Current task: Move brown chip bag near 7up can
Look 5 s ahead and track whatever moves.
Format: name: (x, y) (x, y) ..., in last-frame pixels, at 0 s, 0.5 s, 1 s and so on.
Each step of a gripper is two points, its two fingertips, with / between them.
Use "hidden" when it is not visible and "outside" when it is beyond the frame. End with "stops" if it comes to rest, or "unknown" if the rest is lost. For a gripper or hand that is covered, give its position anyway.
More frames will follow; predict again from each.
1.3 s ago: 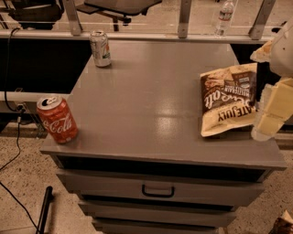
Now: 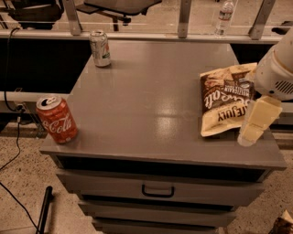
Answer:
brown chip bag: (228, 99) (228, 99) (226, 97) (221, 91) (212, 77) (203, 64) (191, 52) (183, 44) (180, 38) (177, 32) (169, 27)
robot gripper with yellow fingers: (244, 143)/(246, 77) (242, 139)/(245, 98) (236, 126)/(239, 107) (227, 107)/(229, 102) (216, 84)/(218, 80) (206, 65)/(209, 61) (195, 48)/(198, 45) (189, 39)/(192, 36) (185, 31)/(188, 28) (181, 25)/(184, 22) (173, 20)/(176, 18)

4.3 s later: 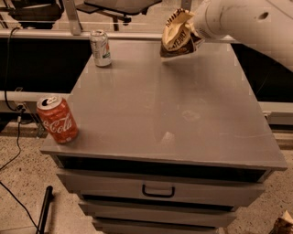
brown chip bag: (180, 34) (172, 29) (163, 23) (156, 26) (149, 27) (143, 29) (135, 34) (128, 38) (126, 40) (125, 43) (135, 56)
robot gripper with yellow fingers: (184, 26)/(187, 24) (176, 22)/(179, 20) (168, 17)/(171, 16) (159, 21)/(163, 19) (152, 24)/(156, 22) (146, 28)/(150, 26) (138, 33)/(141, 31) (130, 38)/(134, 36) (128, 40)/(132, 37) (126, 45)/(128, 35) (129, 60)/(112, 46)

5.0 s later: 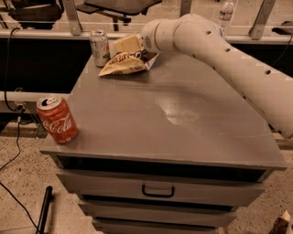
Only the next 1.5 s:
robot gripper with yellow fingers: (129, 60)/(112, 46) (130, 60)/(112, 45) (141, 51)/(122, 39) (151, 42)/(133, 33)

